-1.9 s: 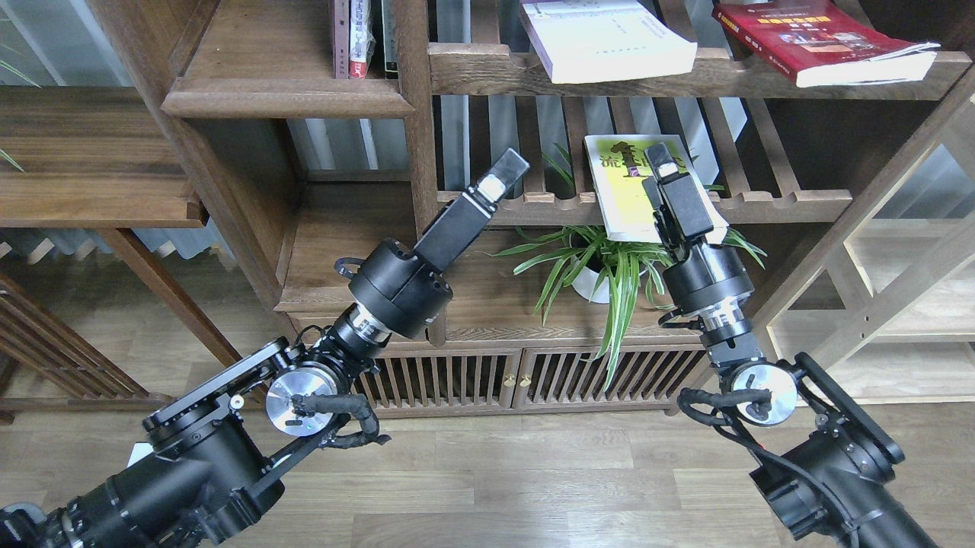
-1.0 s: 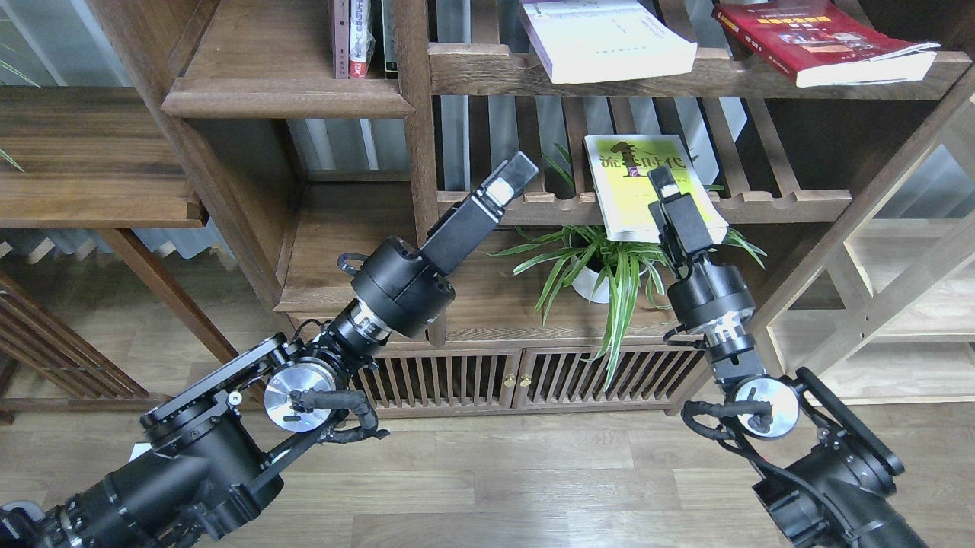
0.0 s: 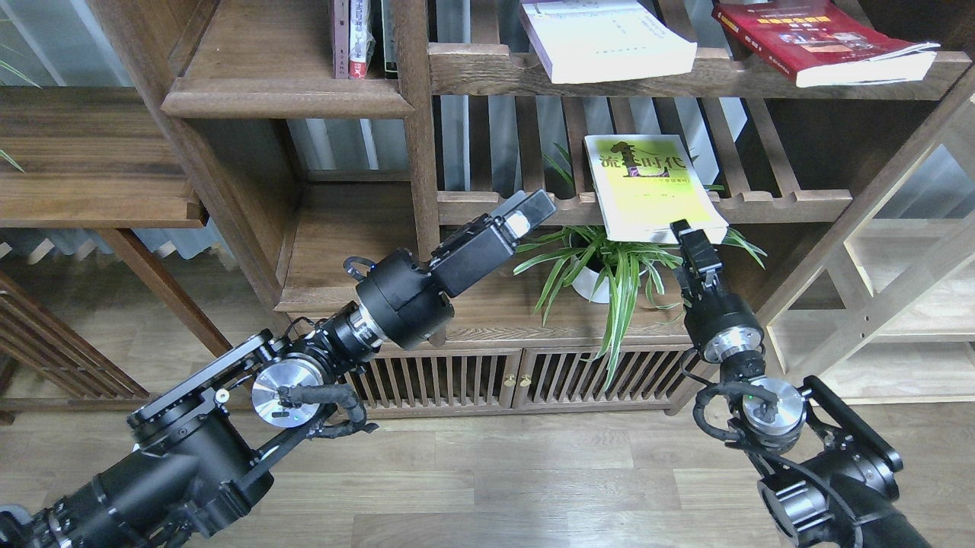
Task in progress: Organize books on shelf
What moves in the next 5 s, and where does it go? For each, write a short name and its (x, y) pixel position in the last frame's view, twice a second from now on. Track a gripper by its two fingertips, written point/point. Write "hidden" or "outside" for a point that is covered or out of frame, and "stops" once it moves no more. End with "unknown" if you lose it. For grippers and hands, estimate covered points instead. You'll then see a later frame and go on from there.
yellow-green book: (652, 187) (652, 187) (652, 187) (652, 187) (652, 187) (652, 187) (652, 174) (654, 157) (635, 176) (608, 234) (580, 242)
robot's left gripper: (523, 158)/(576, 240) (529, 165)/(581, 248) (526, 167)/(578, 249) (523, 170)/(575, 251) (512, 177)/(565, 256) (509, 177)/(561, 255) (497, 173)/(551, 248) (472, 181)/(525, 249) (475, 183)/(528, 251) (475, 205)/(522, 271) (474, 238)/(518, 301)
robot's right gripper: (713, 243)/(652, 262) (729, 241)/(668, 256) (721, 233)/(663, 245) (703, 228)/(651, 240) (686, 218)/(641, 229) (680, 219)/(656, 224) (671, 202)/(670, 202) (672, 181)/(670, 182) (654, 211)/(652, 211) (627, 280)/(625, 280) (610, 278)/(608, 279)

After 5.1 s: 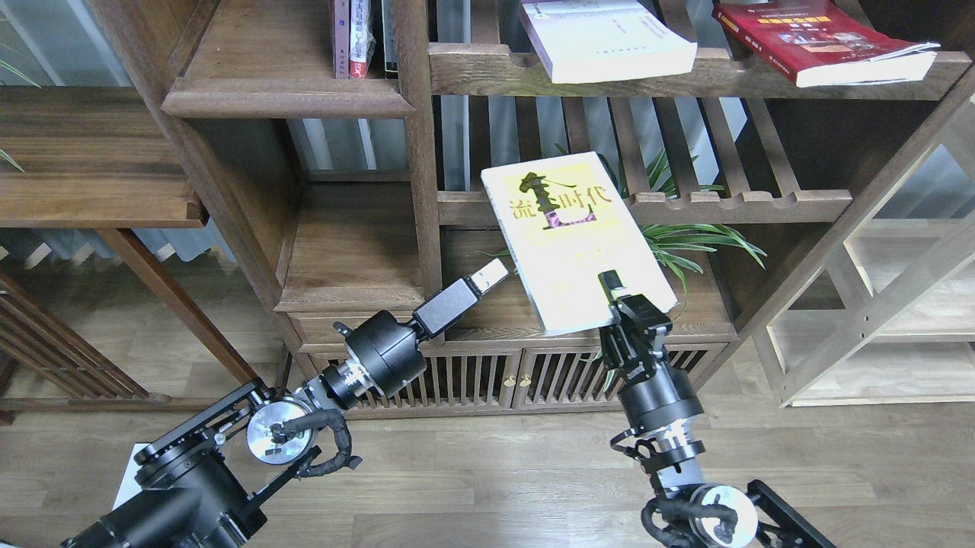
yellow-green book: (576, 242) (545, 234) (520, 246) (512, 250) (504, 256) (503, 250) (501, 243) (503, 236) (502, 234) (496, 229) (453, 224)
robot's left gripper: (478, 243)/(522, 306) (462, 228)/(512, 284) (469, 235)/(513, 293) (457, 219)/(502, 273) (470, 215)/(512, 265) (481, 220)/(505, 247) (490, 221)/(499, 232) (494, 223)/(495, 225) (495, 223)/(496, 225) (509, 226)/(510, 228) (456, 214)/(456, 215)
robot's right gripper: (601, 278)/(599, 279) (573, 270)/(571, 271) (547, 281)/(545, 282) (543, 283)/(541, 284) (535, 288)/(532, 289) (532, 284)/(529, 285) (531, 281)/(528, 282) (547, 275)/(518, 286) (575, 267)/(523, 286) (635, 246)/(580, 263) (653, 242)/(599, 259)

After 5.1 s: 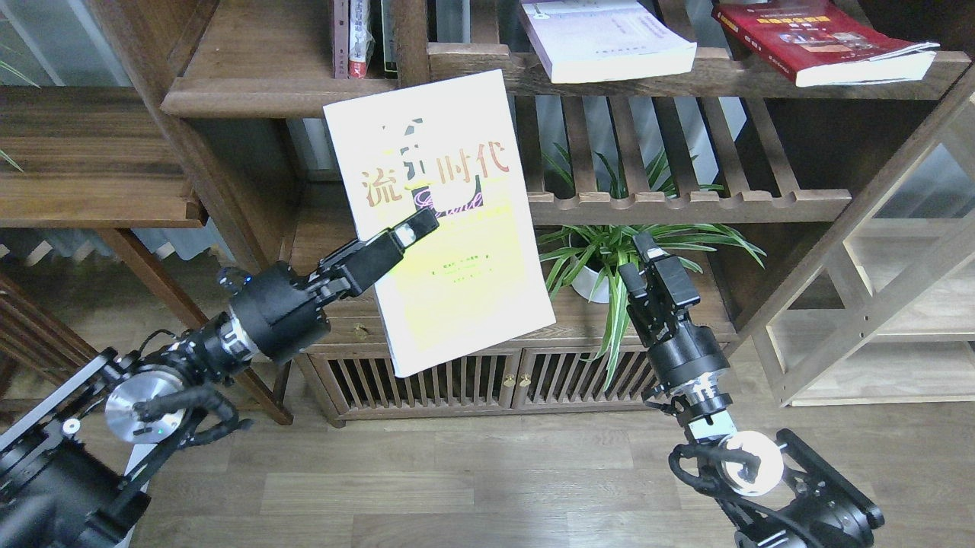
yellow-green book: (440, 222) (324, 182) (192, 122) (108, 67) (92, 30) (106, 5) (131, 1) (127, 0) (144, 0) (168, 0) (196, 0)
robot's left gripper: (445, 216)/(445, 216) (333, 196)/(333, 196) (180, 108)/(180, 108) (99, 47)/(99, 47) outside outside outside outside outside outside outside
robot's right gripper: (655, 245)/(601, 262) (652, 242)/(599, 260) (643, 248)/(591, 272) (626, 262)/(577, 288) (641, 260)/(592, 288) (648, 250)/(598, 278) (656, 254)/(606, 282) (654, 252)/(604, 280) (656, 250)/(606, 278) (683, 255)/(632, 280) (685, 254)/(633, 279)

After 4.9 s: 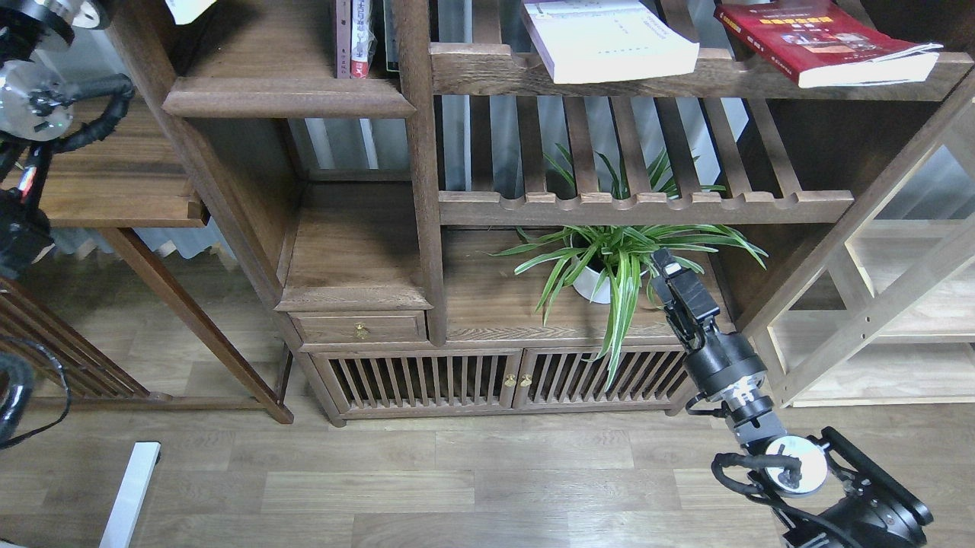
yellow-green book: (186, 0) (248, 0) (265, 0) (279, 0) (280, 1) (300, 6) stops
robot's left gripper: outside outside outside outside outside outside outside outside outside outside outside/(535, 90)
robot's right gripper: (685, 253)/(633, 279) (693, 250)/(640, 275) (700, 249)/(647, 274) (700, 253)/(648, 277) (708, 257)/(656, 282) (713, 256)/(661, 282) (727, 250)/(672, 277) (779, 233)/(716, 266) (850, 212)/(780, 250) (893, 188)/(815, 223) (915, 132)/(829, 157)

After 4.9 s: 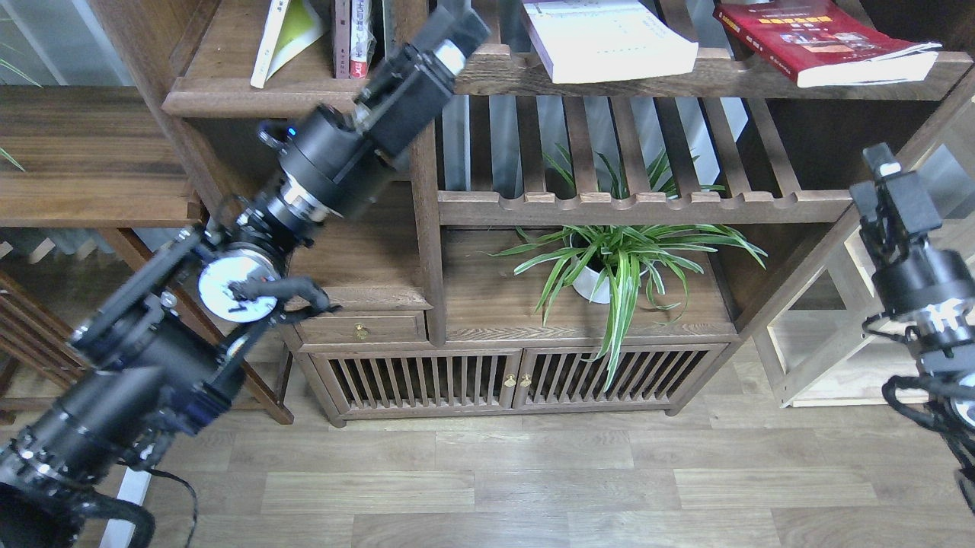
red book: (821, 38) (821, 38) (821, 38) (821, 38) (821, 38) (821, 38) (813, 35) (808, 32) (838, 28) (871, 50) (894, 94)
robot's left gripper: outside/(524, 76) (518, 37)/(578, 127) (516, 47)/(575, 136) (520, 41)/(579, 131) (516, 39)/(576, 128) (511, 38)/(572, 127) (506, 33)/(568, 122) (502, 31)/(566, 119) (498, 36)/(561, 122) (481, 62)/(545, 141) (479, 76)/(542, 153)
robot's right gripper: (912, 144)/(827, 170) (916, 68)/(825, 92) (914, 57)/(823, 83) (906, 64)/(819, 90) (901, 50)/(821, 76) (881, 51)/(811, 77) (868, 35)/(813, 57) (839, 46)/(828, 50) (887, 38)/(883, 39) (924, 70)/(920, 71) (941, 129)/(937, 130)

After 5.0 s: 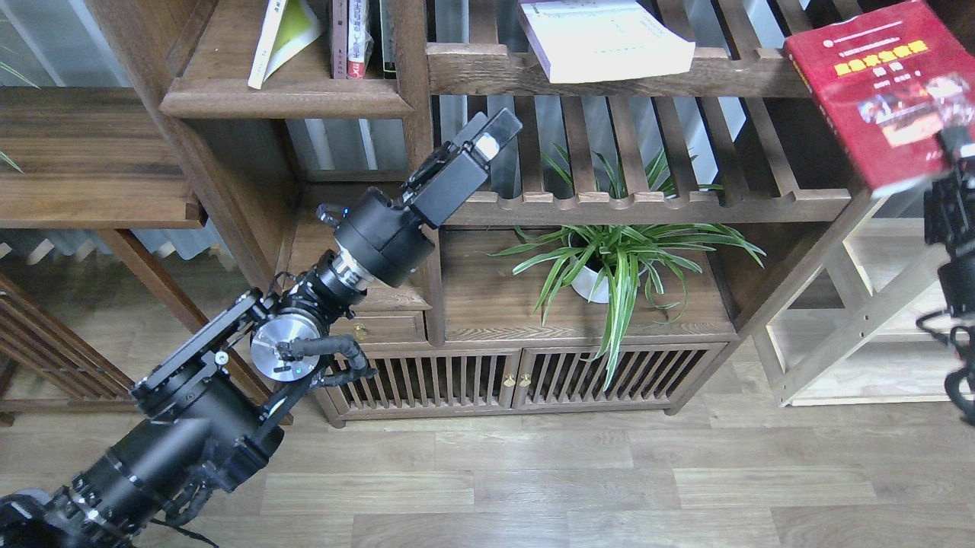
red book: (894, 96) (870, 158) (764, 198) (669, 223) (581, 233) (535, 250) (498, 270) (488, 272) (496, 271) (506, 267) (432, 253)
robot's left gripper: (478, 78)/(541, 154) (455, 136)/(514, 197) (466, 190)/(522, 244) (459, 203)/(515, 248) (459, 226)/(512, 268) (451, 229)/(501, 267) (455, 228)/(489, 253) (469, 255)/(479, 262) (477, 257)/(478, 257) (501, 252)/(501, 252) (424, 238)/(425, 239)
robot's right gripper: (939, 134)/(935, 135) (895, 200)/(892, 201) (781, 232)/(778, 233) (684, 257)/(681, 258) (609, 261)/(605, 263) (566, 282)/(562, 284) (534, 295)/(529, 298) (529, 299)/(524, 302) (545, 290)/(521, 307) (580, 253)/(541, 277) (616, 199)/(571, 222)

